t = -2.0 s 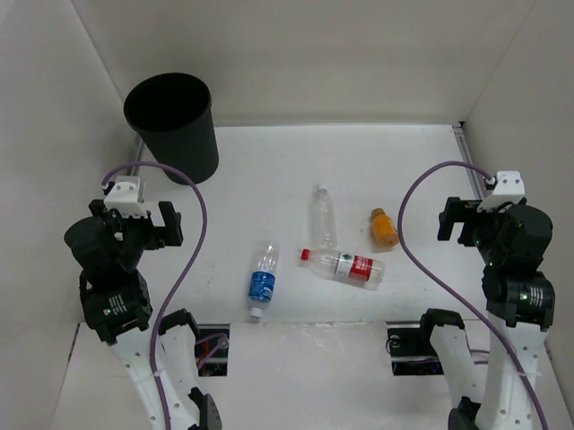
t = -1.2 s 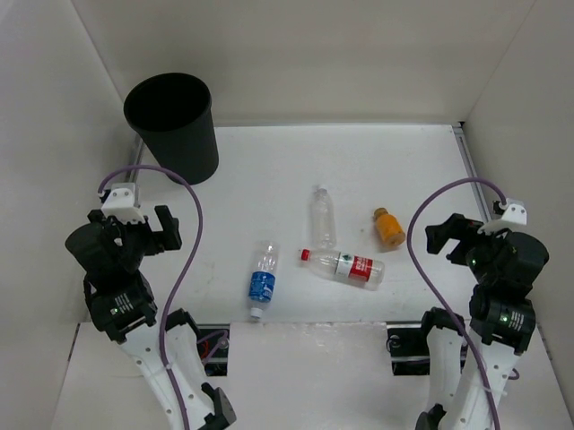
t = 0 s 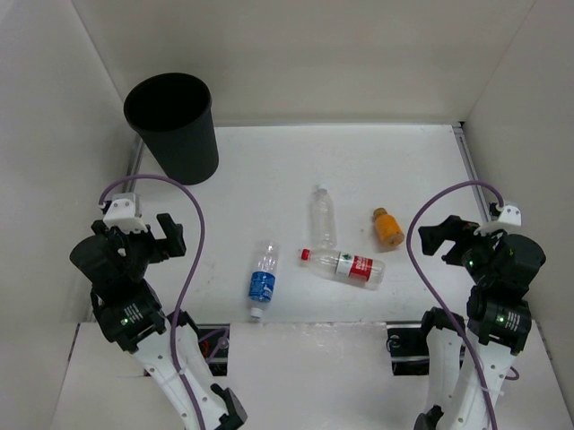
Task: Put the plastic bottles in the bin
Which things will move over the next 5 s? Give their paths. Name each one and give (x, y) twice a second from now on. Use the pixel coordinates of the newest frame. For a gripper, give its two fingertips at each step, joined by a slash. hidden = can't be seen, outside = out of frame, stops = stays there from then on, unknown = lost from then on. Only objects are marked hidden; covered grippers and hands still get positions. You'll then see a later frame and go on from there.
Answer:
orange juice bottle: (387, 228) (388, 228) (389, 228) (389, 228) (388, 228) (386, 225) (377, 212) (337, 144) (321, 153) (320, 147) (301, 132)
robot's left gripper: (140, 227)/(179, 224) (142, 227)/(181, 224) (140, 222)/(179, 220) (136, 215)/(177, 214) (135, 213)/(176, 212) (134, 212)/(176, 212) (136, 209)/(175, 207) (218, 169)/(236, 171) (278, 129)/(287, 134) (310, 135)/(316, 140) (320, 137)/(323, 140)
robot's right gripper: (421, 227)/(452, 232) (417, 211)/(451, 207) (391, 223)/(418, 206) (389, 230)/(415, 218) (380, 233)/(405, 221) (379, 239)/(398, 231) (368, 216)/(388, 207) (330, 162)/(342, 146) (320, 167)/(323, 157) (318, 162)/(320, 152) (315, 156)/(317, 147)

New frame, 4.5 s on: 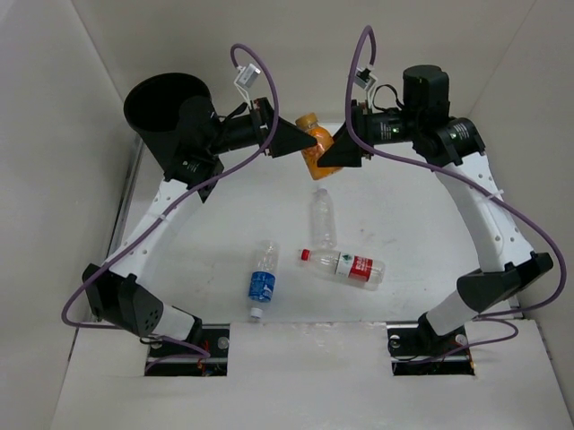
orange juice bottle: (319, 147) (300, 131) (281, 116) (198, 95) (153, 105) hidden hidden hidden hidden hidden hidden
clear unlabeled bottle: (323, 218) (323, 218) (323, 218) (323, 218) (323, 218) (323, 218) (323, 218) (323, 218) (323, 204) (321, 181) (319, 158)
robot's left gripper: (310, 135)/(316, 140) (320, 137)/(323, 140) (292, 118)/(297, 120) (143, 79)/(155, 77) (145, 98)/(160, 98) (135, 95)/(165, 97) (81, 104)/(136, 108) (123, 161)/(165, 161) (124, 166)/(165, 165) (233, 152)/(247, 153) (290, 117)/(292, 124)
robot's right gripper: (318, 162)/(320, 152) (315, 156)/(317, 147) (314, 182)/(318, 169) (341, 197)/(349, 182) (354, 198)/(364, 181) (354, 202)/(372, 186) (341, 225)/(367, 220) (316, 222)/(340, 216) (314, 216)/(329, 212) (314, 152)/(324, 147) (313, 172)/(313, 169)

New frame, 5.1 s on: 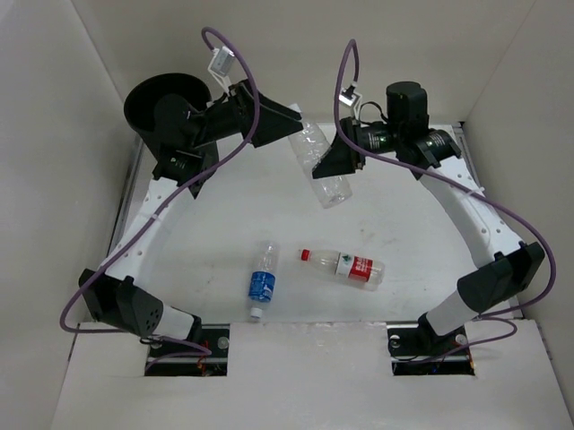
clear unlabeled bottle: (320, 158) (322, 147) (325, 137) (321, 140) (291, 135) (168, 84) (154, 107) (177, 138) (181, 141) stops
red-label bottle: (344, 265) (344, 265) (344, 265) (344, 265) (344, 265) (344, 265) (344, 265) (344, 265) (344, 265) (344, 266) (340, 241)
robot's left gripper: (300, 116)/(302, 124) (309, 122)/(310, 129) (315, 128)/(318, 131) (316, 123)/(319, 127) (295, 120)/(298, 121) (128, 51)/(136, 51) (132, 66)/(146, 68) (115, 69)/(154, 73) (71, 107)/(133, 115) (87, 117)/(142, 123) (103, 134)/(152, 135)
robot's right gripper: (312, 174)/(312, 172) (343, 134)/(346, 133) (319, 148)/(320, 143) (312, 161)/(312, 158) (318, 164)/(320, 159) (350, 175)/(359, 171) (360, 172)/(369, 165) (352, 211)/(371, 196) (350, 272)/(363, 245) (356, 286)/(361, 257) (354, 280)/(358, 261)

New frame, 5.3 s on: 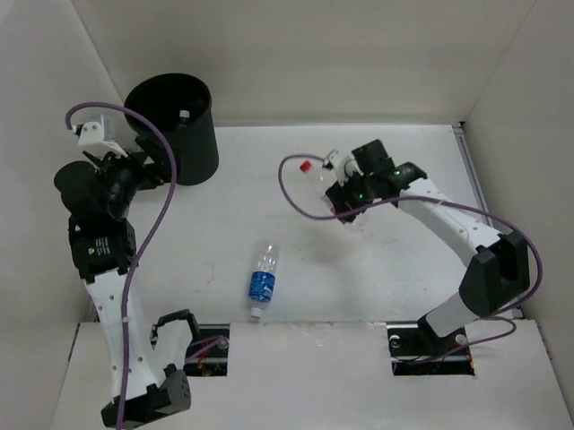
red-label bottle: (334, 195) (334, 162) (338, 144) (333, 144) (332, 147) (302, 133) (165, 78) (132, 81) (178, 122) stops
robot's left gripper: (148, 151)/(181, 146) (250, 136)/(261, 134) (315, 131)/(321, 131) (320, 134)/(327, 134) (333, 135)/(335, 136) (313, 117)/(316, 119) (127, 62)/(136, 61) (114, 71)/(138, 73) (90, 81)/(133, 78) (60, 164)/(122, 157) (77, 172)/(135, 166)
robot's right gripper: (337, 218)/(350, 204) (330, 174)/(336, 167) (334, 168)/(335, 165) (332, 173)/(332, 170) (330, 176)/(330, 173) (342, 178)/(344, 176) (361, 189)/(370, 184) (364, 196)/(374, 187) (345, 214)/(368, 202) (291, 258)/(293, 225) (297, 274)/(274, 251)

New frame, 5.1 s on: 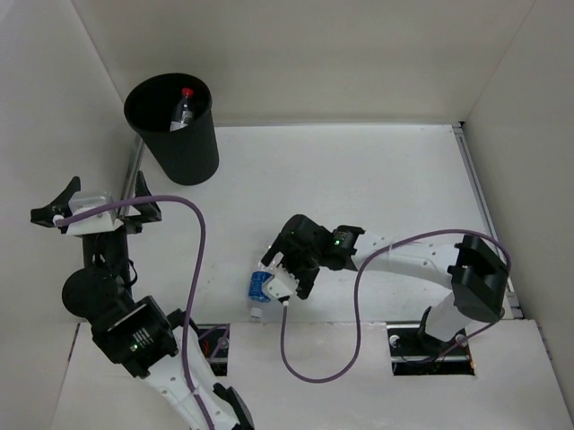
blue-label bottle: (263, 279) (263, 279) (258, 274) (262, 239) (296, 170) (309, 173) (304, 171) (290, 164) (231, 134) (143, 81) (167, 137)
robot's left gripper: (79, 173)/(137, 168) (84, 175)/(141, 170) (90, 178)/(148, 174) (107, 172)/(159, 172) (210, 138)/(228, 142) (279, 138)/(289, 138) (291, 133)/(300, 137) (301, 136)/(304, 137) (222, 100)/(229, 101) (126, 48)/(140, 50) (124, 64)/(158, 69)
robot's right gripper: (293, 273)/(270, 252) (286, 275)/(260, 259) (269, 271)/(249, 261) (254, 246)/(245, 231) (297, 192)/(302, 181) (314, 185)/(314, 182) (310, 180)/(310, 177) (297, 189)/(298, 183) (350, 178)/(362, 174) (378, 216)/(395, 205) (396, 216)/(421, 206)

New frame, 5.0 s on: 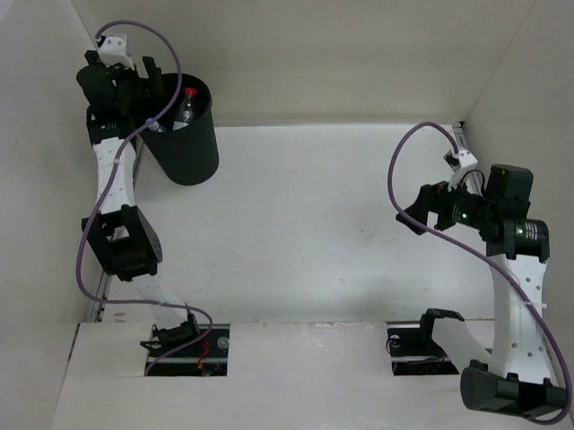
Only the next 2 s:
robot's left gripper: (122, 64)/(157, 68) (58, 112)/(112, 109) (123, 194)/(162, 188) (121, 209)/(161, 203) (122, 211)/(162, 205)
robot's right gripper: (397, 215)/(422, 206) (414, 191)/(445, 190) (438, 182)/(474, 188) (442, 196)/(480, 201) (443, 195)/(480, 201)

